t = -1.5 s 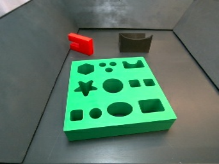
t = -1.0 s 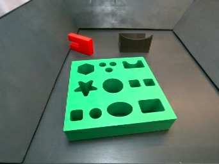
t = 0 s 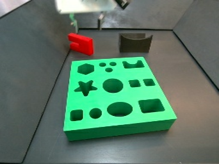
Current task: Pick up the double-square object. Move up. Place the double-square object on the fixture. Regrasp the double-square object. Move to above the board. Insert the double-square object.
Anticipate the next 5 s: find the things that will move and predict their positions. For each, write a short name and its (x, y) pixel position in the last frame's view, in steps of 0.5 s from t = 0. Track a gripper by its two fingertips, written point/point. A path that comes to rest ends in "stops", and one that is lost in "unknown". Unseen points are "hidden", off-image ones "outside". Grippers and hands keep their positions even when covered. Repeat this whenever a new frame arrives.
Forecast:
red double-square block: (81, 44) (82, 45) (82, 46) (81, 46) (81, 41) (80, 37) (80, 30) (78, 18) (76, 5) (85, 5) (97, 8)
gripper: (99, 30)/(79, 33) (91, 41)/(73, 46) (90, 49)/(79, 52) (88, 49)/(80, 52) (88, 50)/(80, 52) (87, 43)/(79, 45) (87, 35)/(78, 38) (86, 23)/(77, 26) (84, 10)/(75, 12) (91, 9)/(80, 11) (105, 14)/(93, 15)

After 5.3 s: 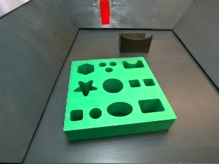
red double-square block: (105, 10) (117, 11) (127, 6) (136, 3) (137, 9) (137, 19) (137, 28) stops
gripper: (112, 15)/(100, 16) (124, 16)/(113, 17) (135, 5)/(124, 6) (145, 4)/(134, 5) (144, 11)/(133, 12) (142, 31)/(132, 31) (142, 35)/(133, 35) (148, 35)/(127, 35) (152, 21)/(130, 20) (156, 5)/(131, 4) (158, 1)/outside

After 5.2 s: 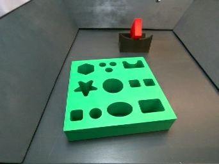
red double-square block: (136, 29) (136, 29) (136, 29) (136, 29) (136, 29) (136, 29) (136, 29) (136, 29) (136, 29) (136, 29) (137, 18)
gripper: (157, 2)/outside (156, 2)/outside (155, 1)/outside outside outside outside (146, 16)/(125, 16) (145, 30)/(124, 30) (144, 36)/(125, 37) (138, 39)/(129, 39) (139, 26)/(130, 26)

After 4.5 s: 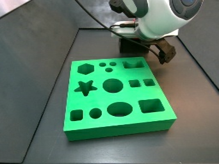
red double-square block: (136, 29) (137, 18) (138, 8) (139, 0) hidden hidden hidden hidden hidden (124, 0) (131, 13)
gripper: (138, 39)/(129, 39) (139, 26)/(130, 26) (143, 8)/(133, 9) outside outside outside outside outside outside outside (145, 16)/(122, 14)

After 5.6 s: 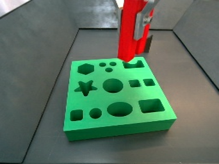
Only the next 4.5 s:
red double-square block: (135, 27) (140, 37) (149, 42) (156, 47) (155, 50) (155, 52) (153, 57) (147, 62) (140, 62) (144, 63)
gripper: (140, 38)/(122, 33) (140, 51)/(128, 43) (146, 57)/(138, 49) (151, 57)/(145, 49) (149, 59)/(143, 51) (150, 61)/(144, 53) (150, 67)/(143, 59) (144, 74)/(138, 66) (135, 73)/(131, 64) (139, 74)/(134, 65)

